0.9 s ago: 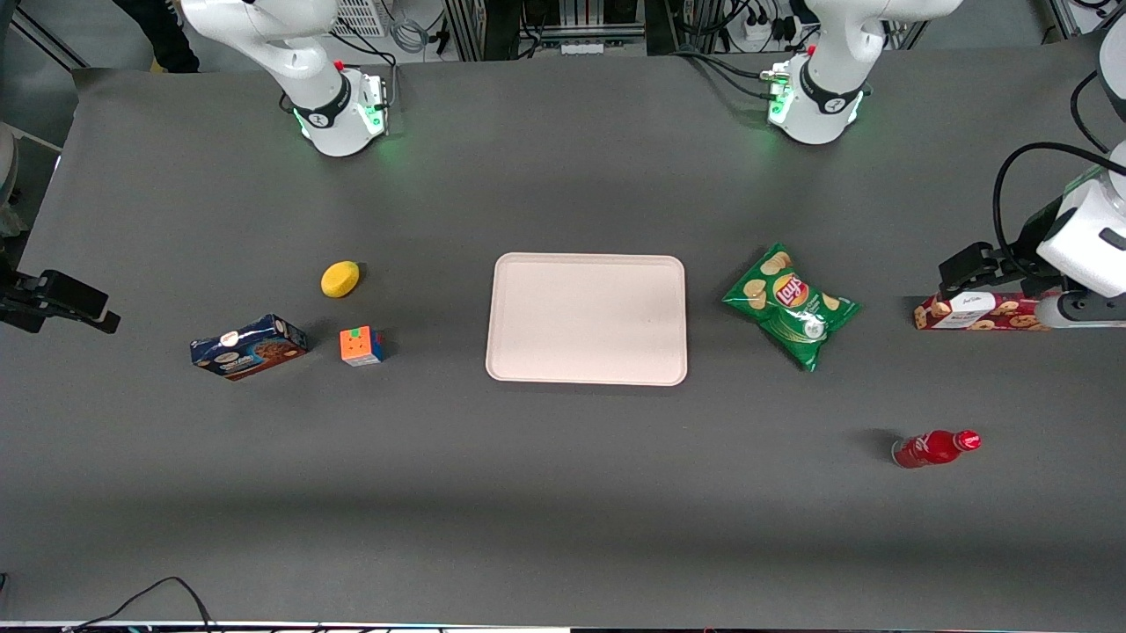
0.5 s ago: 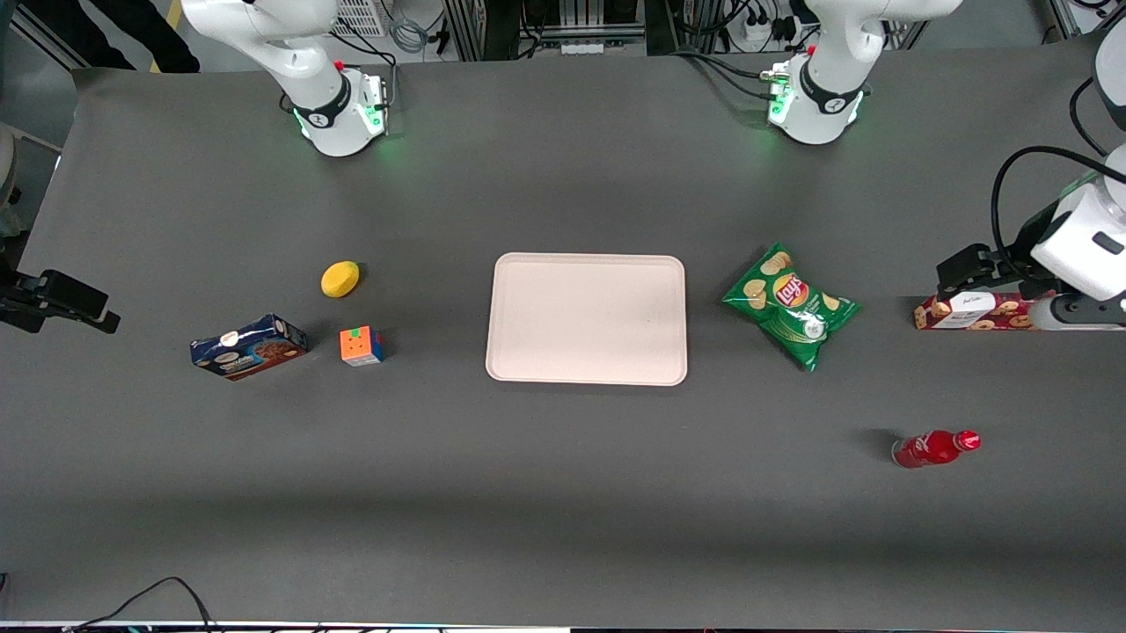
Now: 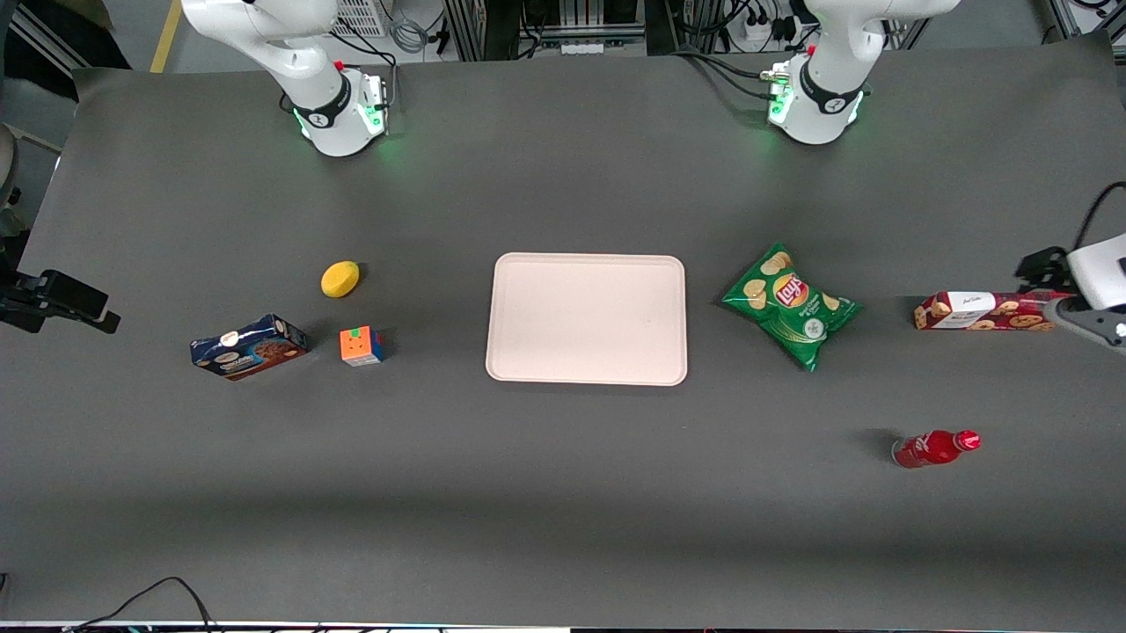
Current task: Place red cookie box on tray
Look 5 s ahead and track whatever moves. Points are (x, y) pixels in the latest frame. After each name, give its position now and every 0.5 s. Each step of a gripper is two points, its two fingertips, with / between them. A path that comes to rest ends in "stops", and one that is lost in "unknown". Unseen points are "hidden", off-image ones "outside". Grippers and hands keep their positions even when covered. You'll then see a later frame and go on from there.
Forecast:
red cookie box: (996, 311) (996, 311) (996, 311) (996, 311) (996, 311) (995, 311) (999, 319) (986, 329) (905, 327) (788, 312) (711, 300)
gripper: (1025, 288)/(1094, 320) (1047, 285)/(1082, 334) (1019, 261)/(1040, 308) (1001, 262)/(1018, 308) (984, 279)/(999, 322) (987, 295)/(994, 314) (993, 309)/(995, 314) (1004, 322)/(1009, 326) (901, 327)/(907, 331) (781, 312)/(787, 313) (696, 296)/(701, 297)

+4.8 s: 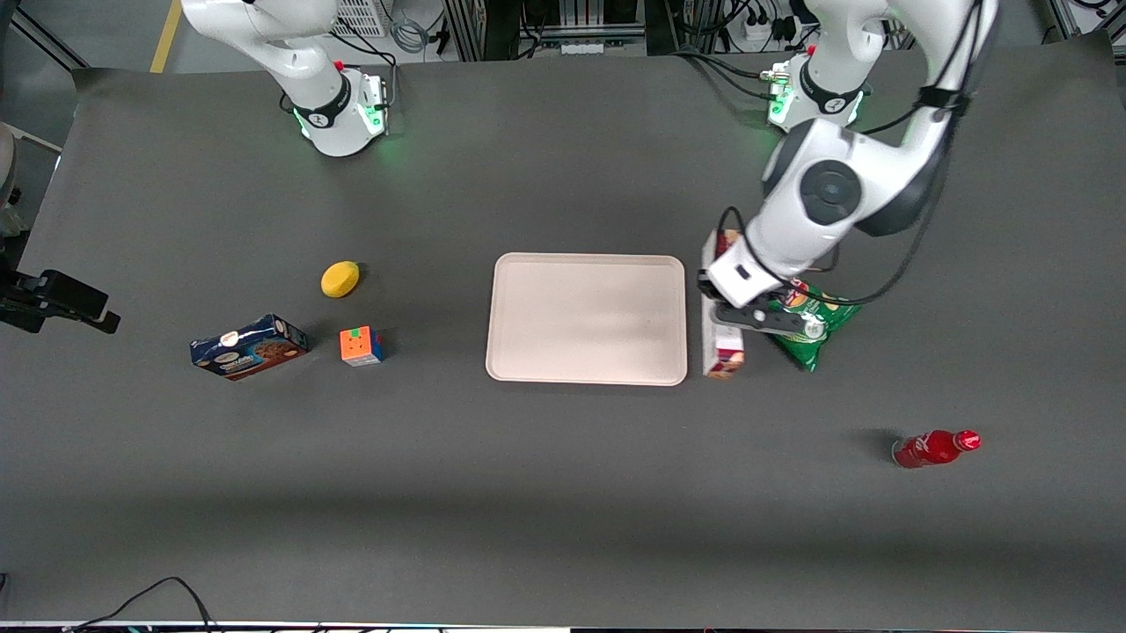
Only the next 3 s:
red cookie box: (723, 302) (687, 295) (670, 295) (668, 302) (666, 307) stops
gripper: (718, 303)/(723, 303) (673, 292)/(678, 293) (666, 292)/(671, 292) (661, 299)/(666, 300) (659, 305)/(664, 306) (651, 310)/(672, 311) (657, 326)/(708, 330)

